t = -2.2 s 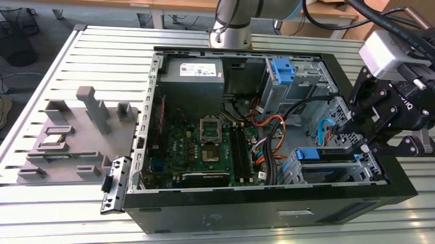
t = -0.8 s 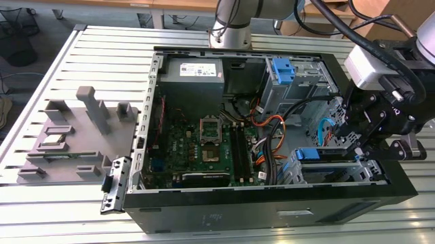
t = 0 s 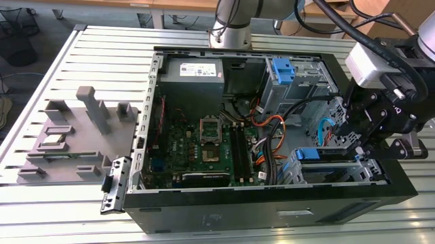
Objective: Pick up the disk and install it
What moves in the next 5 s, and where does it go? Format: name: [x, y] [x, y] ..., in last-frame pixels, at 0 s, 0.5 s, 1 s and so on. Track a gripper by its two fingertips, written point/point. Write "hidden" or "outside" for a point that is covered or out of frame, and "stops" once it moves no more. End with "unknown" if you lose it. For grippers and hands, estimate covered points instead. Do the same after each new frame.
gripper: [343, 134]/[352, 152] [343, 132]/[351, 151] [342, 131]/[351, 149] [343, 130]/[351, 148] [344, 129]/[353, 147] [345, 128]/[353, 146] [346, 127]/[354, 145] [346, 126]/[354, 144] [341, 119]/[349, 136] stops

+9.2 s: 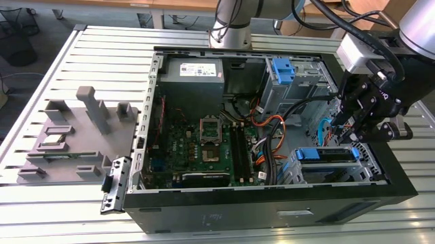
gripper: [339, 125]/[347, 141] [339, 125]/[346, 141] [340, 129]/[344, 137] [342, 131]/[343, 134] [342, 131]/[343, 134] [341, 132]/[343, 135] [340, 133]/[341, 136] [338, 134]/[340, 137] [338, 135]/[339, 138] [340, 136]/[342, 139] [342, 138]/[343, 141]

